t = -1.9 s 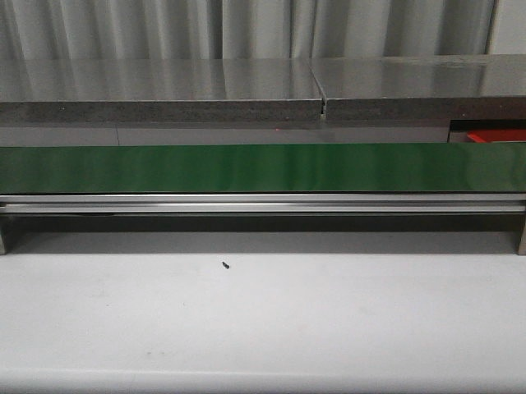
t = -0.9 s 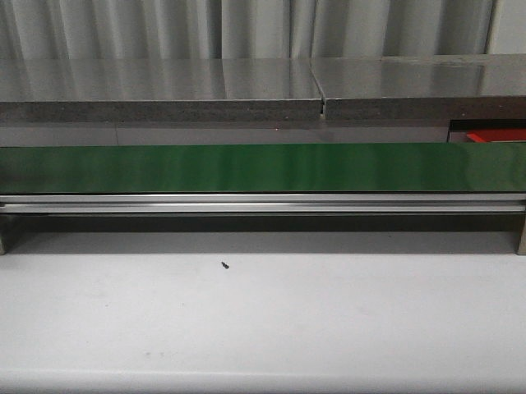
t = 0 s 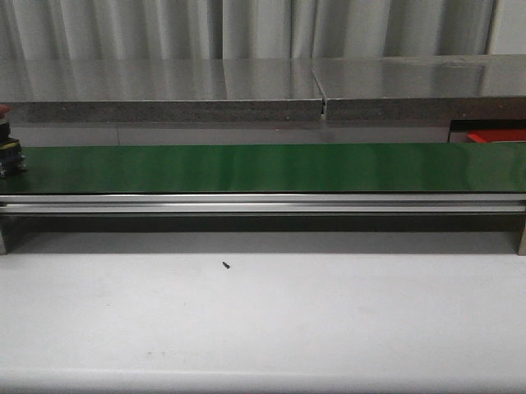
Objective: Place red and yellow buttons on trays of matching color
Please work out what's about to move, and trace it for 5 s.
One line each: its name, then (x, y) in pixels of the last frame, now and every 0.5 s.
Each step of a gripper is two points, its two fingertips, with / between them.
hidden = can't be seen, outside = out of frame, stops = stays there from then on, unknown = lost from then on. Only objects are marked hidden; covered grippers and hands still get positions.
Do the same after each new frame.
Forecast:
red push button: (2, 142) (29, 140) (58, 140) (85, 140) (115, 140) (145, 140) (175, 140) (205, 140) (238, 140) (268, 139) (300, 139)
yellow push button: hidden hidden hidden hidden hidden hidden hidden hidden (3, 141) (21, 138) (50, 137)

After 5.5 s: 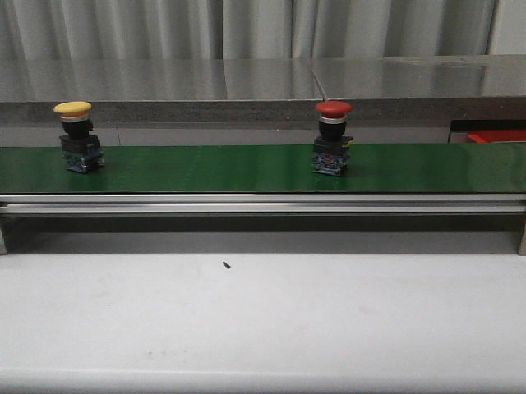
red push button: (332, 139) (363, 138) (394, 138) (427, 138) (459, 139) (475, 136) hidden hidden hidden hidden hidden
yellow push button: (79, 137) (108, 137) (137, 136) (167, 136) (197, 136) (227, 136) (257, 135) (287, 135) (316, 135) (346, 135) (380, 134)
robot's right gripper: outside outside outside (468, 93)/(522, 95) (428, 126)/(465, 127) (506, 73)/outside outside outside outside outside (517, 97)/outside

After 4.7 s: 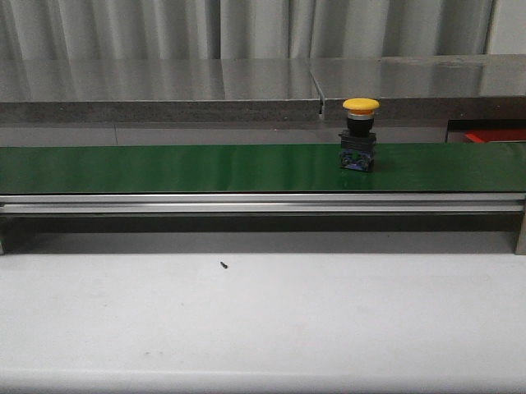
yellow push button: (359, 135) (394, 134) (423, 135) (438, 137) hidden hidden hidden hidden hidden hidden hidden
robot's right gripper: outside (472, 105)/(517, 104) (418, 113)/(457, 111) (434, 123)/(458, 123) outside outside outside outside outside outside outside

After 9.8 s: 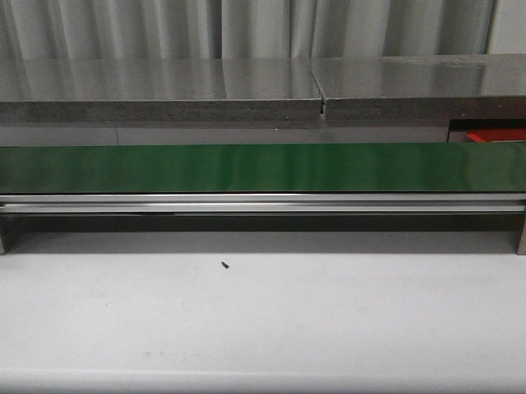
red push button: hidden (0, 144) (19, 140) (47, 139) (77, 139) (109, 138) (142, 138) (171, 138) (200, 137) (228, 137) (256, 137)

